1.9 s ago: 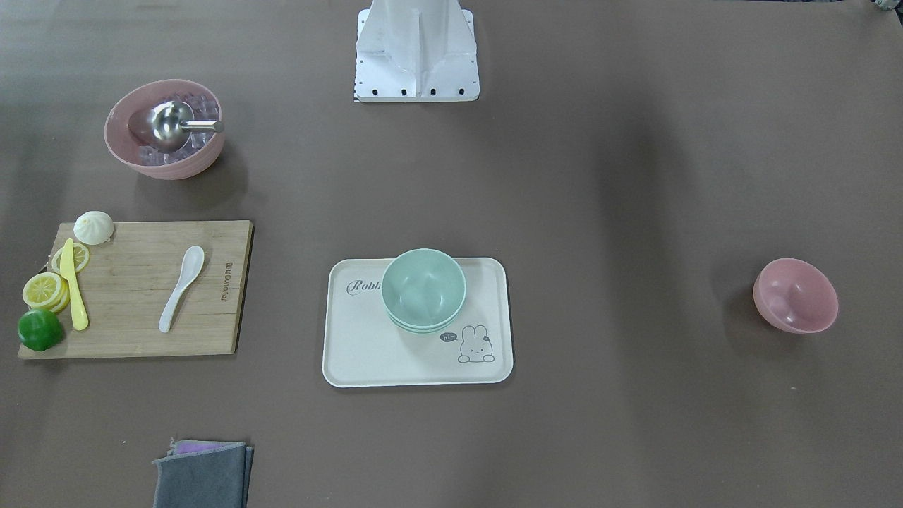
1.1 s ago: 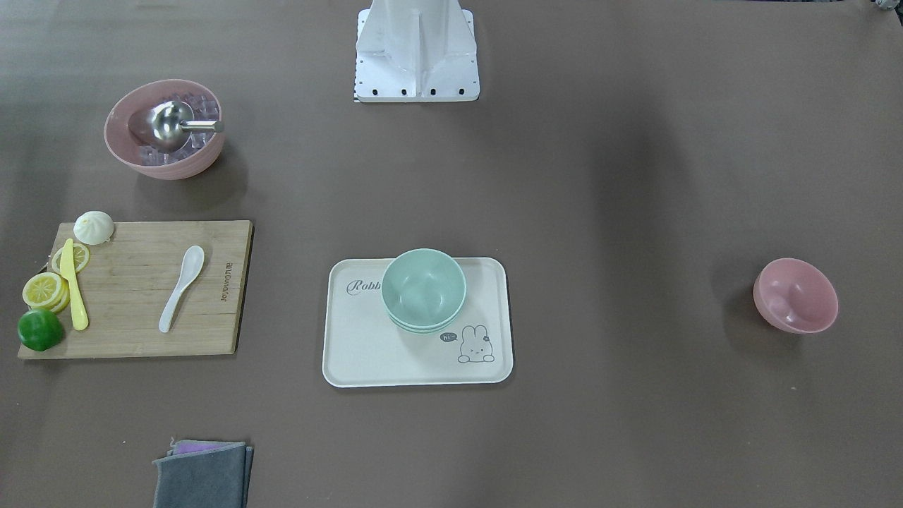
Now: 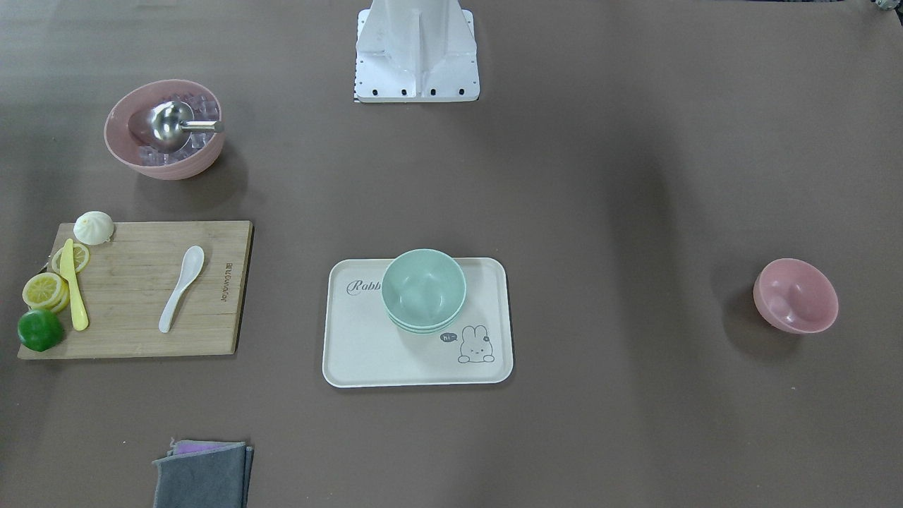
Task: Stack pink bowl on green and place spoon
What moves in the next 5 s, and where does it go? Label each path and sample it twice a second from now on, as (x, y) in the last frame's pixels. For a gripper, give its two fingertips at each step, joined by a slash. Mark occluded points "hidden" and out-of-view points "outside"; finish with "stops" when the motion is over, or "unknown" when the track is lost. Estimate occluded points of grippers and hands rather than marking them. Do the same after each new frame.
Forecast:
small pink bowl: (796, 295) (796, 295) (796, 295) (796, 295) (797, 293) (792, 291) (756, 286) (649, 273) (530, 262) (445, 260) (424, 276)
robot's left gripper: outside outside outside/(878, 283) (885, 304)/(833, 294) (862, 304)/(825, 297) (831, 302)/(825, 300) (799, 297)/(796, 297) (690, 283)/(688, 282) (553, 263)/(550, 263) (478, 255)/(475, 255) (464, 277)/(461, 277)

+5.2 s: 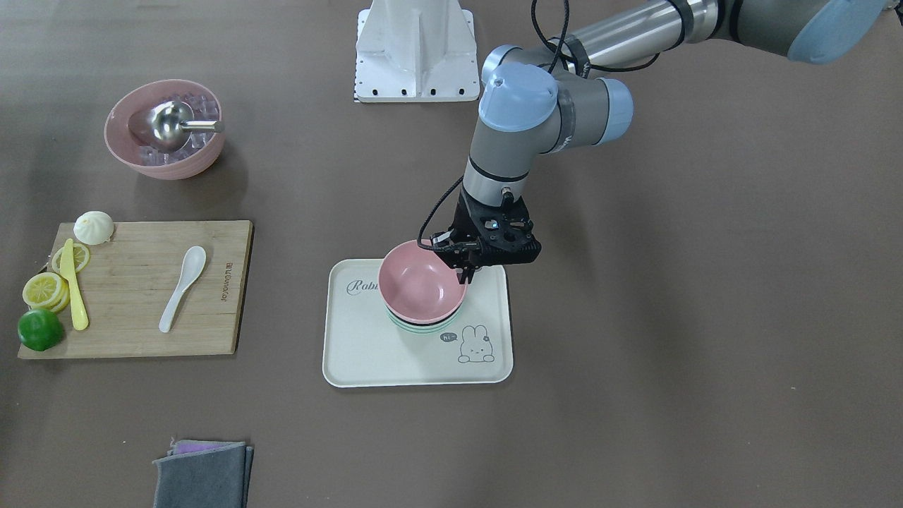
robot's left gripper: (465, 279)/(462, 279) (468, 283)/(466, 284) (466, 282)/(464, 282) (464, 281)/(462, 281) (466, 279)/(455, 279) (495, 259)/(443, 258) (630, 228)/(572, 220) (837, 240)/(771, 225) outside/(893, 233) outside outside
robot's right gripper: outside outside outside outside outside outside (25, 243)/outside (120, 271)/(67, 272) (192, 296)/(143, 290) (196, 305)/(150, 298) (183, 307)/(174, 305)

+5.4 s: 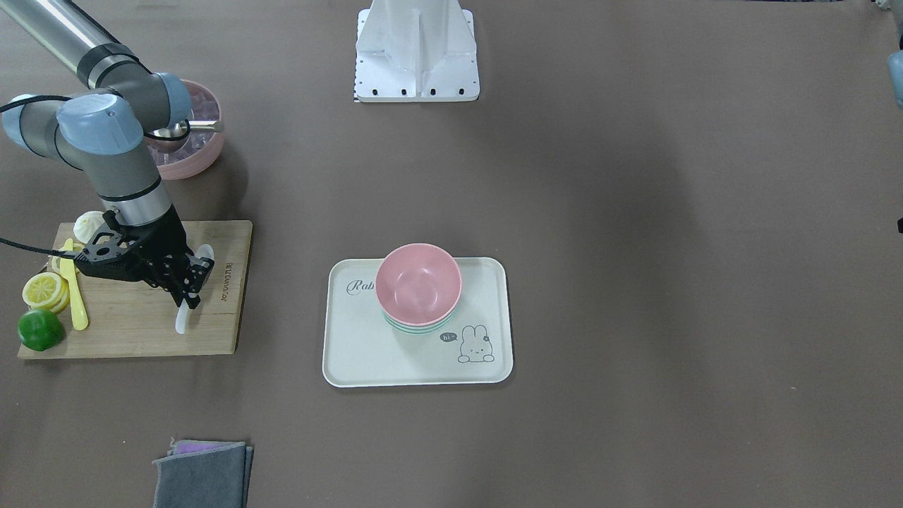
white spoon: (193, 286) (274, 289) (353, 291) (414, 292) (410, 291) (406, 292) (405, 296) (404, 300) stops
robot's left gripper: outside/(902, 230) outside/(902, 231) outside/(901, 231) outside/(901, 230) outside/(901, 230) outside/(900, 230) outside/(900, 230) outside/(901, 232) outside/(900, 238) outside outside
robot's right gripper: (197, 307)/(188, 306) (312, 301)/(302, 298) (394, 310)/(384, 306) (415, 313)/(405, 309) (406, 310)/(397, 306) (407, 309)/(397, 304) (406, 311)/(394, 306) (424, 315)/(371, 296) (375, 322)/(315, 308) (263, 319)/(195, 314) (88, 307)/(11, 311)

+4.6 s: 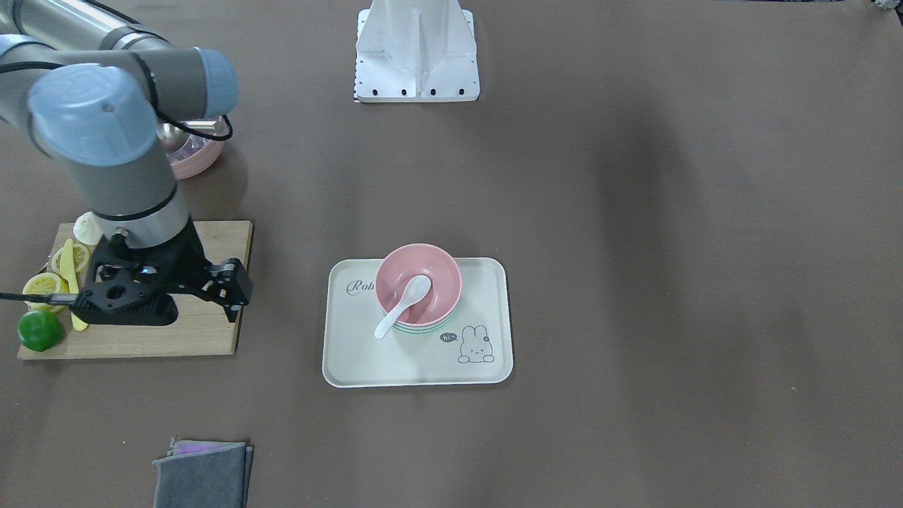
robot's right gripper: (238, 318)/(168, 315) (42, 298)/outside outside outside outside outside outside stops

